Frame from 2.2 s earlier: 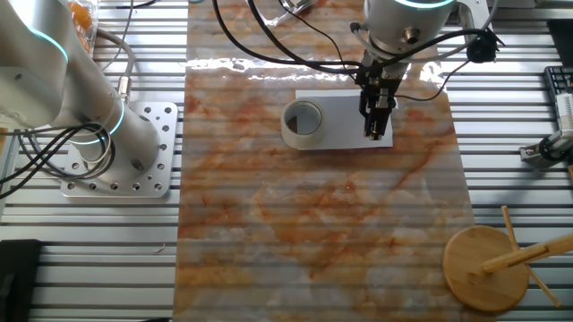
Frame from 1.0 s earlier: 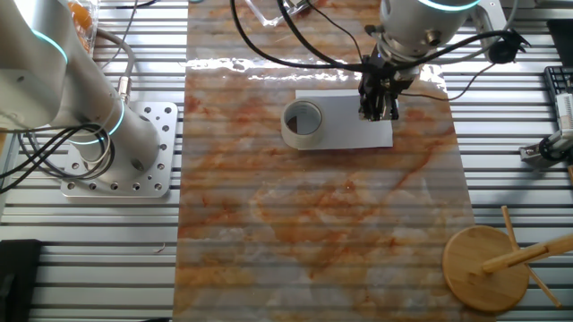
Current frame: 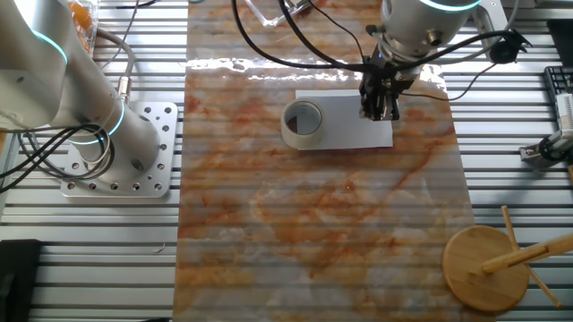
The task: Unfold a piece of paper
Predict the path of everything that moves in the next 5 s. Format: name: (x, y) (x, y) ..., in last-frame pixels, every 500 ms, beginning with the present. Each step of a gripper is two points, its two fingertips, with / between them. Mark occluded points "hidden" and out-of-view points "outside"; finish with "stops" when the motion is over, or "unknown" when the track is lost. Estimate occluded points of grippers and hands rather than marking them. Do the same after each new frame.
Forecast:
gripper: (365, 115)/(365, 115) (366, 115)/(366, 115) (366, 115)/(366, 115) (368, 114)/(368, 114) (368, 114)/(368, 114) (369, 113)/(369, 113) (369, 110)/(369, 110) (373, 101)/(373, 101) (372, 89)/(372, 98) (370, 91)/(370, 100) (367, 91)/(367, 99)

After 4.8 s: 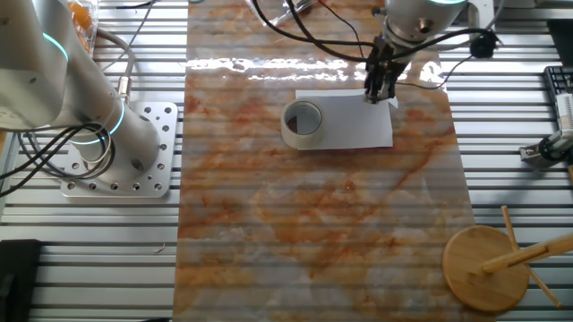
white sheet of paper: (345, 118) (345, 118) (345, 118) (345, 117) (345, 115) (345, 111) (345, 108) stops
gripper: (369, 90)/(368, 98) (367, 91)/(366, 100) (367, 96)/(367, 96) (366, 94)/(366, 94) (362, 85)/(362, 85) (361, 79)/(361, 79) (364, 71)/(364, 71) (365, 65)/(365, 65) (365, 65)/(365, 65) (366, 69)/(366, 69) (367, 70)/(367, 70)

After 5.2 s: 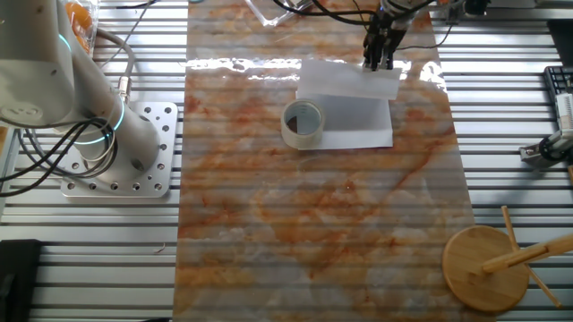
white sheet of paper: (346, 106) (346, 106) (345, 105) (344, 100) (343, 92) (342, 90) stops
gripper: (366, 71)/(366, 71) (366, 71)/(366, 71) (366, 71)/(366, 71) (361, 57)/(361, 57) (354, 41)/(354, 41) (350, 36)/(350, 36) (351, 36)/(351, 36) (351, 36)/(351, 36) (349, 28)/(349, 28) (346, 32)/(346, 32) (347, 35)/(347, 35)

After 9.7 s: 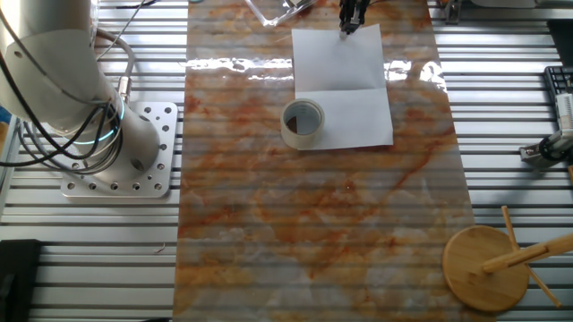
gripper: (344, 29)/(344, 36) (344, 29)/(344, 35) (344, 29)/(344, 36) (344, 28)/(343, 38) (343, 27)/(343, 38) (343, 27)/(343, 38) (343, 27)/(343, 38) (343, 27)/(343, 38) (342, 11)/(342, 25) (342, 3)/(342, 18) (341, 3)/(340, 18)

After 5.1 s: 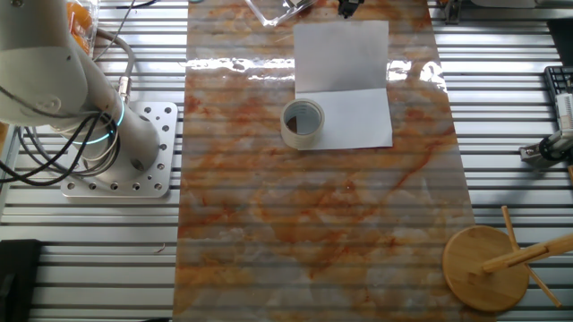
gripper: (341, 3)/(340, 18) (340, 2)/(340, 17) (341, 15)/(341, 23) (335, 30)/(336, 38) (330, 32)/(330, 39) (327, 37)/(327, 44) (327, 39)/(328, 46) (329, 42)/(330, 49) (333, 42)/(333, 49) (336, 42)/(337, 49) (340, 41)/(340, 48)

